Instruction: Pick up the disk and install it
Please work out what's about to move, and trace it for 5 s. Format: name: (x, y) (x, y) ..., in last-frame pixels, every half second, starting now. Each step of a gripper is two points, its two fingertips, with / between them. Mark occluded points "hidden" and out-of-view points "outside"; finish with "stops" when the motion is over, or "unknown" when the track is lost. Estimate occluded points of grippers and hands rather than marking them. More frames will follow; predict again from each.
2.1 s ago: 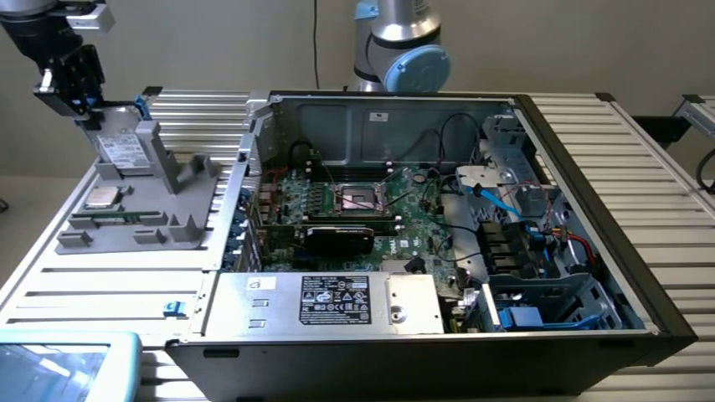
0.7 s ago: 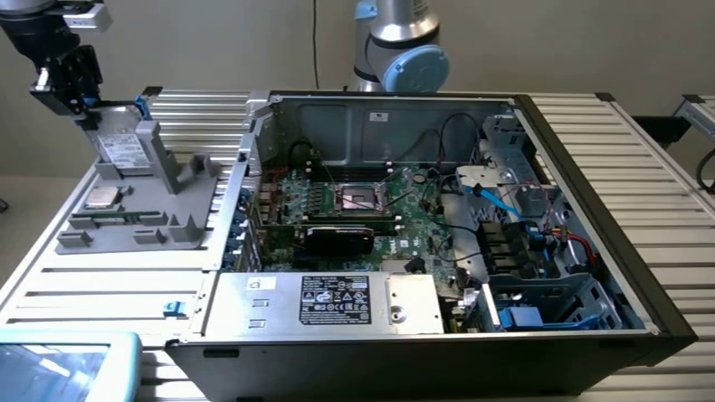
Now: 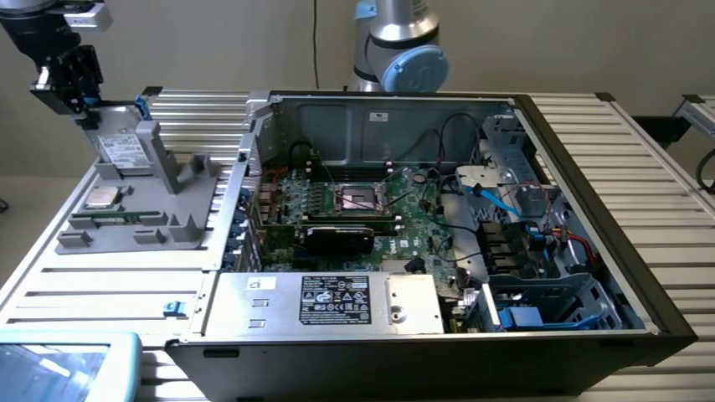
hard disk in blue caddy: (122, 140) (122, 140) (122, 140) (122, 140) (122, 140) (122, 140) (122, 140) (122, 139) (121, 137) (119, 131) (115, 123)
gripper: (94, 133)/(103, 120) (93, 133)/(102, 120) (93, 133)/(102, 120) (93, 133)/(102, 120) (93, 133)/(101, 121) (94, 132)/(101, 122) (94, 133)/(101, 123) (95, 133)/(101, 123) (94, 132)/(101, 122) (90, 125)/(97, 115) (87, 117)/(94, 107)

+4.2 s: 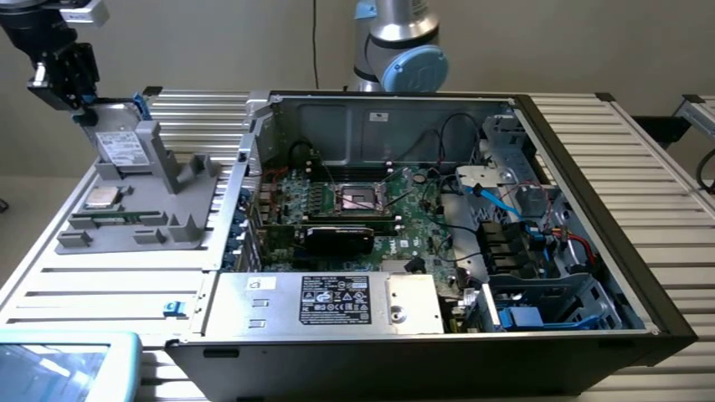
hard disk in blue caddy: (121, 136) (117, 128) (114, 120) (109, 110) (103, 97) (96, 84) (92, 75) (91, 73) (86, 61) (91, 56) (104, 54)
gripper: (92, 129)/(99, 119) (89, 122)/(96, 112) (84, 113)/(92, 103) (78, 101)/(86, 91) (70, 87)/(78, 78) (61, 73)/(70, 64) (54, 62)/(63, 52) (54, 61)/(63, 52) (47, 48)/(56, 40) (52, 42)/(62, 33) (68, 40)/(77, 31)

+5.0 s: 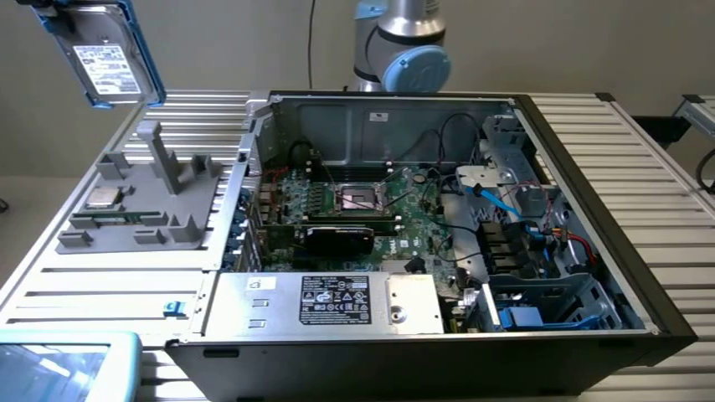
hard disk in blue caddy: (104, 54) (114, 49) (124, 43) (134, 38) (143, 33) (149, 30) (153, 27) (156, 25) stops
gripper: (68, 40)/(77, 31) (84, 39)/(93, 30) (100, 37)/(108, 28) (104, 26)/(112, 18) (109, 16)/(117, 8) (115, 11)/(123, 2) (118, 8)/outside (120, 7)/outside (121, 7)/outside (119, 6)/outside (118, 2)/outside

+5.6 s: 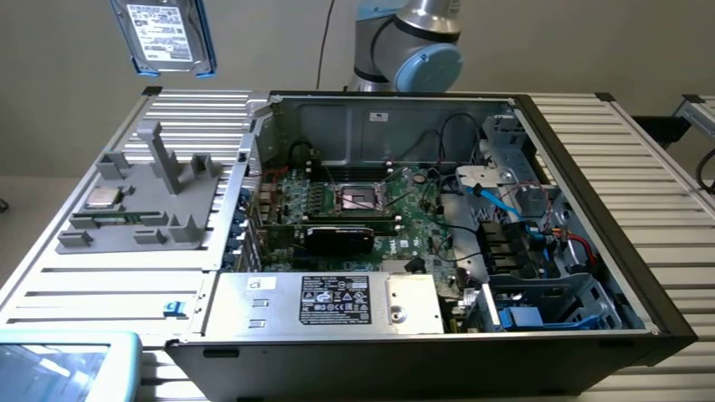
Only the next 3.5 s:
hard disk in blue caddy: (159, 17) (161, 17) (166, 18) (174, 19) (184, 20) (192, 21) (200, 22) (207, 23)
gripper: outside outside outside outside outside outside outside (172, 0)/outside

